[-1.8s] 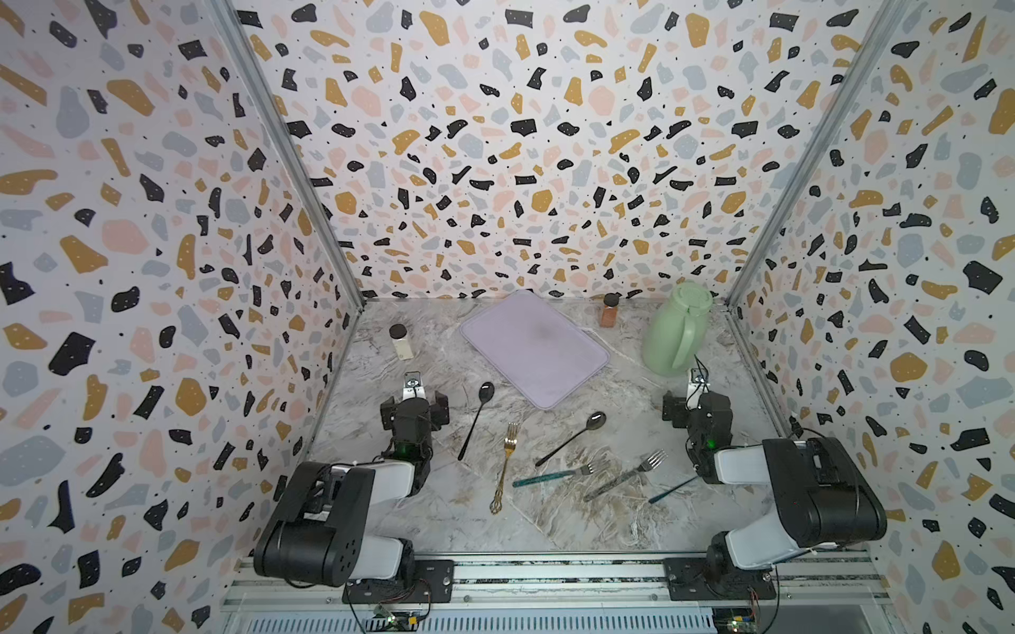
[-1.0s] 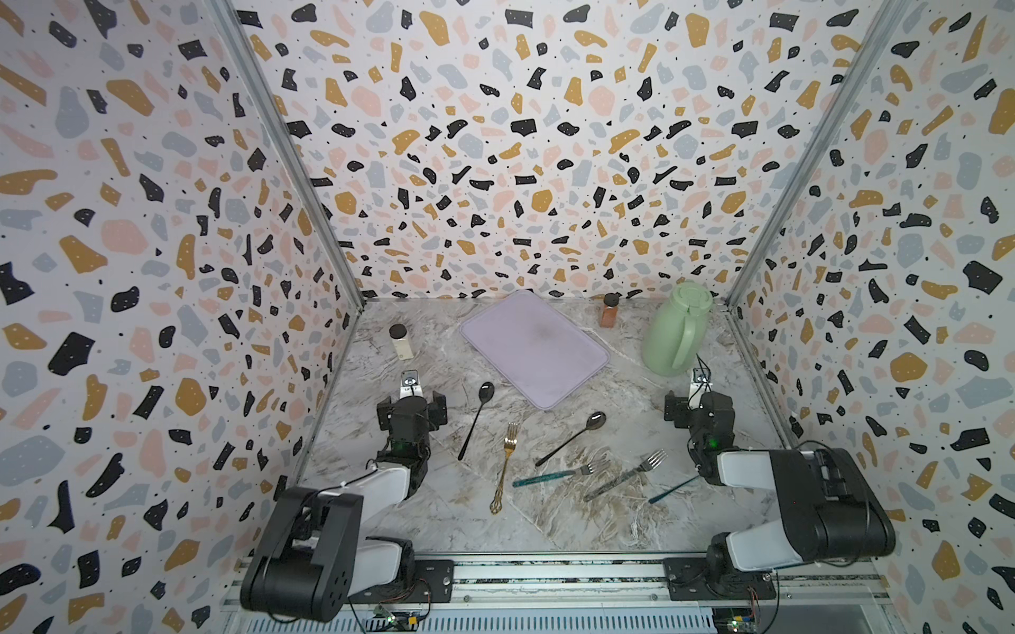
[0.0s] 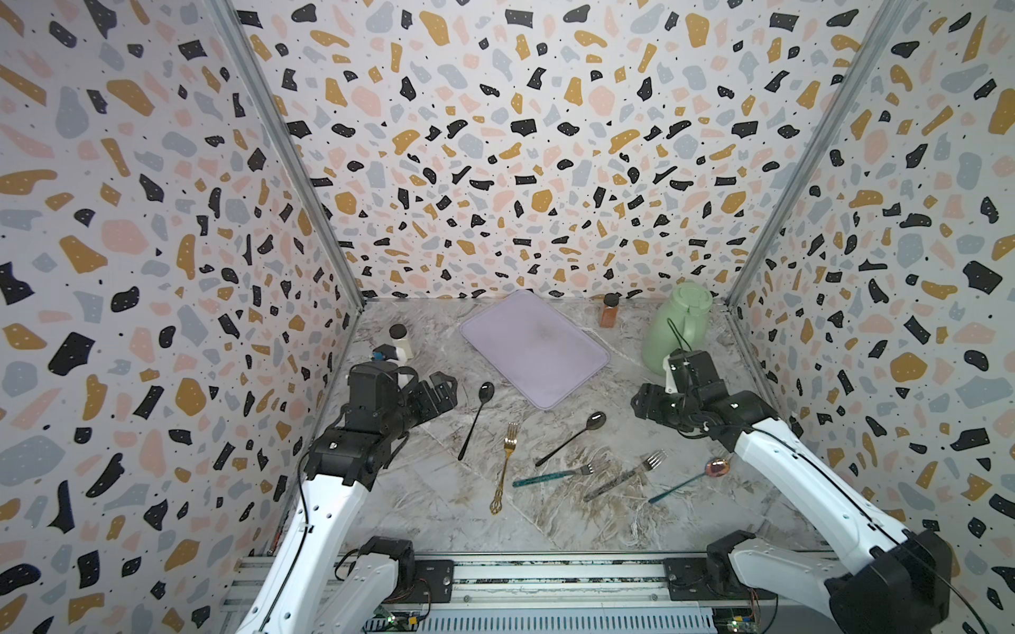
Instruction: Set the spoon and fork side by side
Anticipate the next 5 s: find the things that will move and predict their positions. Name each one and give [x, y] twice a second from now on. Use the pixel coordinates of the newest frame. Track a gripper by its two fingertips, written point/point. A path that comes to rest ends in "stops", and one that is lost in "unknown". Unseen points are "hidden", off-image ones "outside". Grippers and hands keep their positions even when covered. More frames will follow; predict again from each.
lavender tray: [534, 347] [534, 347] [534, 347] [535, 349] [534, 353] [527, 363] [524, 375] [529, 390] [540, 401] [547, 398] [549, 393]
gold fork: [504, 468] [504, 468] [504, 468] [504, 468] [504, 468] [504, 468] [504, 468] [506, 477] [508, 488] stops
black spoon: [476, 418] [476, 418] [476, 418] [476, 418] [476, 418] [471, 429] [462, 448] [458, 470] [457, 490] stops
dark metallic spoon: [573, 437] [573, 437] [573, 437] [573, 437] [573, 437] [573, 437] [575, 438] [582, 441] [590, 445] stops
robot's left gripper: [418, 399]/[456, 382] [425, 424]/[461, 410] [428, 427]/[463, 413] [428, 427]/[463, 414] [430, 427]/[463, 413] [438, 421]/[469, 405] [447, 420]/[479, 407] [448, 425]/[481, 414] [448, 430]/[481, 419] [453, 433]/[486, 423] [454, 434]/[488, 424]
robot's right gripper: [632, 401]/[658, 410] [573, 393]/[596, 396] [560, 393]/[581, 395] [560, 396]/[577, 397] [570, 405]/[581, 404] [580, 405]/[587, 405] [591, 404]/[598, 403] [600, 403]/[603, 402] [611, 406]/[614, 406] [621, 405]/[624, 404] [617, 409]/[623, 409]

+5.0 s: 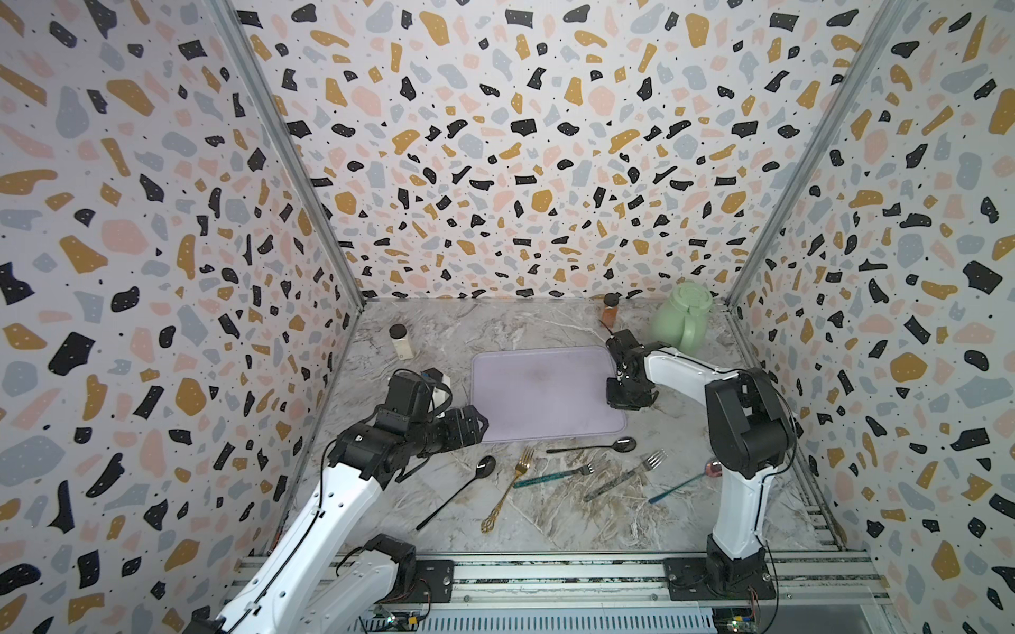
gold fork: [509, 488] [509, 488] [509, 488] [509, 488] [509, 488] [509, 488] [506, 488] [503, 482] [501, 431] [496, 396] [491, 391]
robot's left gripper: [454, 434]/[488, 424] [485, 441]/[522, 446] [499, 462]/[531, 478] [497, 482]/[510, 488] [498, 486]/[511, 492] [499, 493]/[510, 499] [504, 493]/[507, 495] [507, 489]/[508, 489] [506, 424]/[507, 424] [499, 394]/[499, 394] [490, 397]/[491, 397]
robot's right gripper: [617, 409]/[623, 409] [619, 420]/[630, 421] [628, 407]/[641, 408] [593, 423]/[605, 422] stops

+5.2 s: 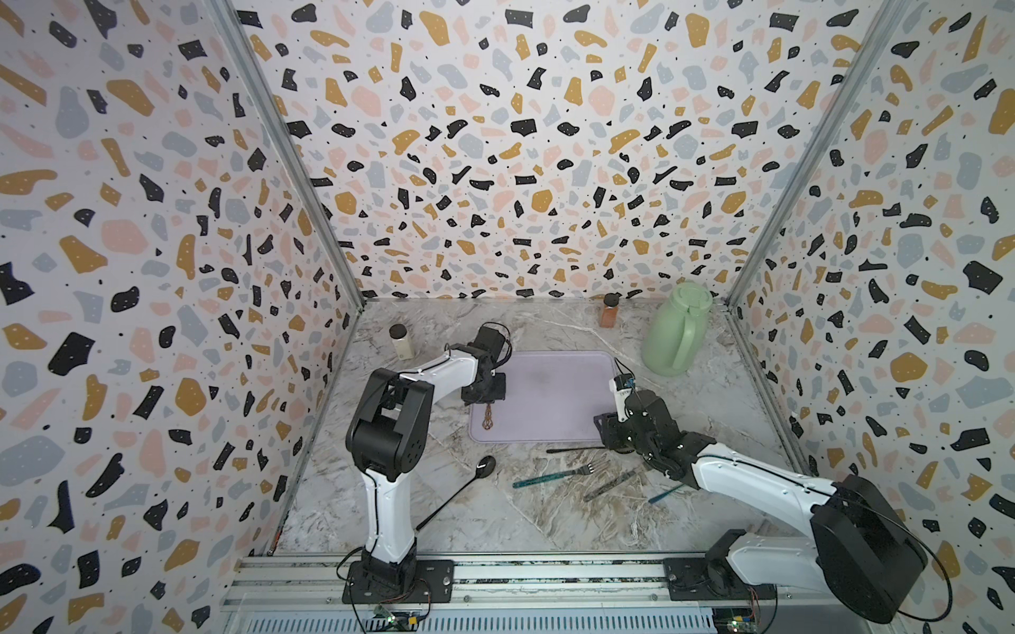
iridescent blue-handled spoon: [690, 480] [690, 480] [690, 480] [690, 480] [690, 480] [690, 480] [689, 478] [688, 471] [687, 465] [649, 421] [575, 395]
robot's left gripper: [491, 398]/[492, 398] [483, 399]/[490, 399] [483, 394]/[500, 394] [517, 451]/[536, 459] [508, 471]/[528, 480] [511, 470]/[531, 479] [510, 466]/[531, 474] [504, 469]/[526, 477] [500, 464]/[522, 472] [480, 460]/[505, 468] [450, 452]/[477, 458]
robot's right gripper: [594, 420]/[609, 417] [594, 420]/[609, 417] [600, 415]/[617, 415] [617, 457]/[639, 460] [643, 478]/[670, 483] [675, 477]/[696, 486] [677, 479]/[690, 484] [681, 476]/[683, 477] [686, 467]/[688, 468] [647, 413]/[649, 414] [572, 388]/[574, 388]

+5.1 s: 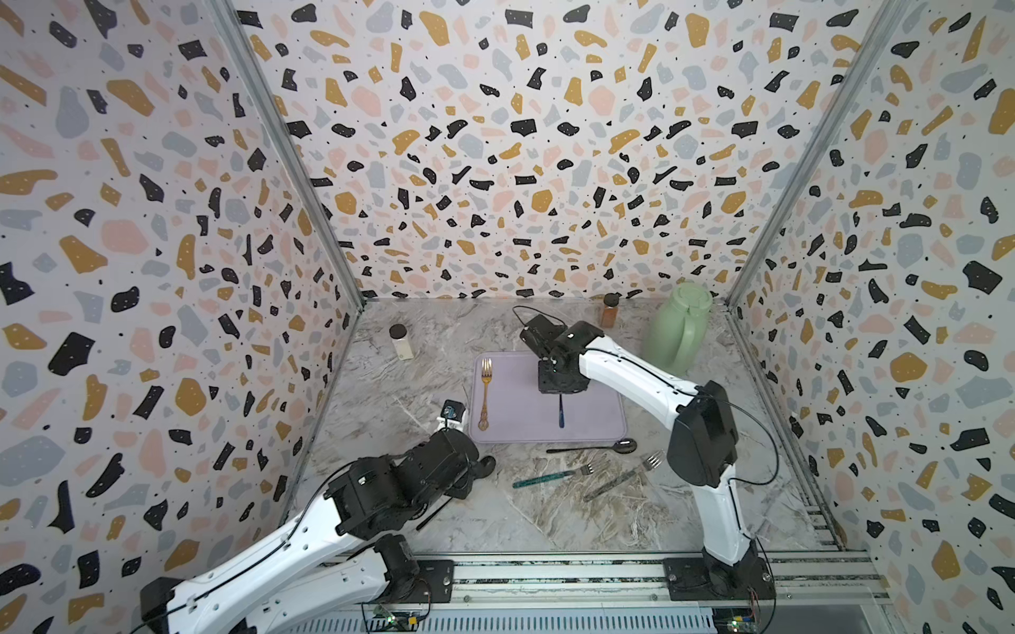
iridescent blue-handled spoon: [560, 390] [514, 394] [504, 393] stops
robot's left gripper: [448, 452]/[475, 459] [443, 454]/[472, 461] [443, 453]/[472, 460] [444, 453]/[473, 460] [446, 454]/[475, 461] [468, 464]/[495, 471] [507, 470]/[529, 484] [527, 471]/[546, 491] [544, 471]/[561, 491] [548, 479]/[555, 487] [552, 499]/[555, 503]
robot's right gripper: [558, 387]/[559, 387] [514, 397]/[516, 397] [501, 395]/[503, 395] [495, 394]/[499, 394] [501, 389]/[511, 390] [532, 375]/[545, 374] [582, 383]/[596, 382] [603, 385]/[618, 383] [610, 389]/[625, 387] [613, 388]/[628, 387] [621, 387]/[636, 387]

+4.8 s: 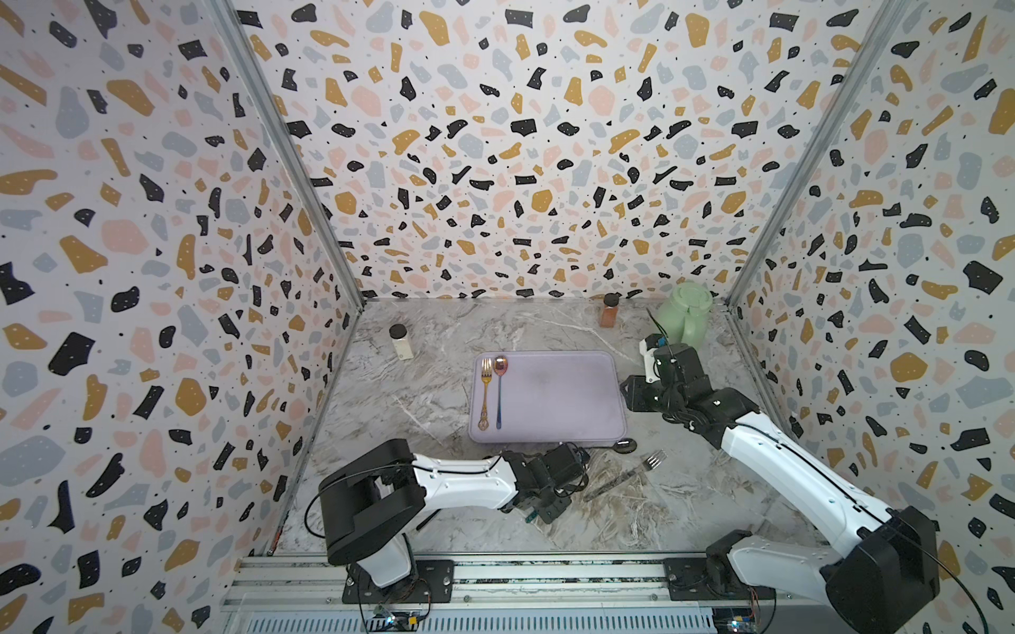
teal-handled fork: [557, 491] [552, 485] [528, 430] [514, 391] [522, 390] [529, 392] stops
robot's left gripper: [553, 496]/[558, 501] [547, 493]/[550, 497] [523, 449]/[526, 451] [512, 394]/[516, 395] [521, 396]/[525, 396] [527, 400]/[530, 399] [527, 404]/[542, 403] [522, 388]/[541, 388] [459, 459]/[491, 460] [441, 495]/[481, 490] [463, 500]/[500, 496]
robot's right gripper: [620, 387]/[635, 388] [621, 386]/[636, 387] [628, 386]/[643, 387] [627, 385]/[642, 386] [623, 389]/[638, 390] [624, 390]/[639, 391] [625, 390]/[640, 391] [630, 391]/[646, 394] [623, 401]/[640, 405] [606, 414]/[625, 417] [605, 414]/[624, 417]

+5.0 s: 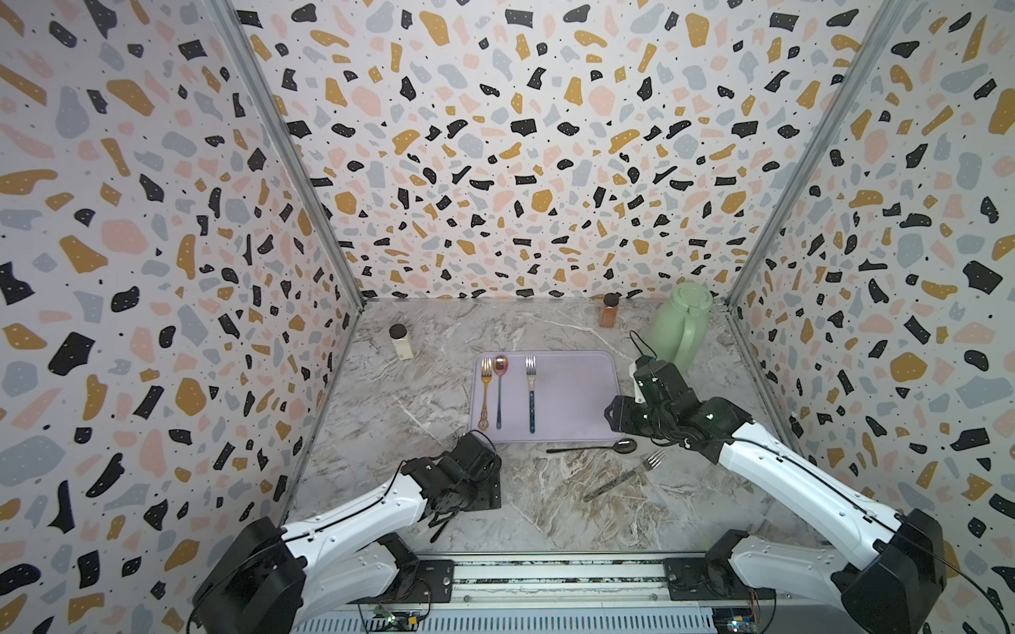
black spoon: [465, 501] [490, 509] [490, 509] [490, 509] [491, 508] [496, 505] [506, 500] [533, 469] [561, 411] [553, 396] [547, 399]
robot's left gripper: [463, 500]/[500, 496] [486, 501]/[523, 500] [406, 440]/[452, 429] [352, 434]/[402, 414] [358, 435]/[408, 417] [361, 435]/[411, 417] [364, 433]/[413, 416] [367, 434]/[416, 417] [371, 435]/[419, 419] stops
robot's right gripper: [605, 414]/[624, 417] [596, 419]/[615, 422] [546, 445]/[566, 443] [495, 504]/[517, 494] [482, 511]/[499, 501] [489, 505]/[496, 501] [499, 496]/[501, 495] [531, 462]/[533, 462] [558, 404]/[560, 404] [551, 394]/[552, 394] [547, 395]/[548, 395]

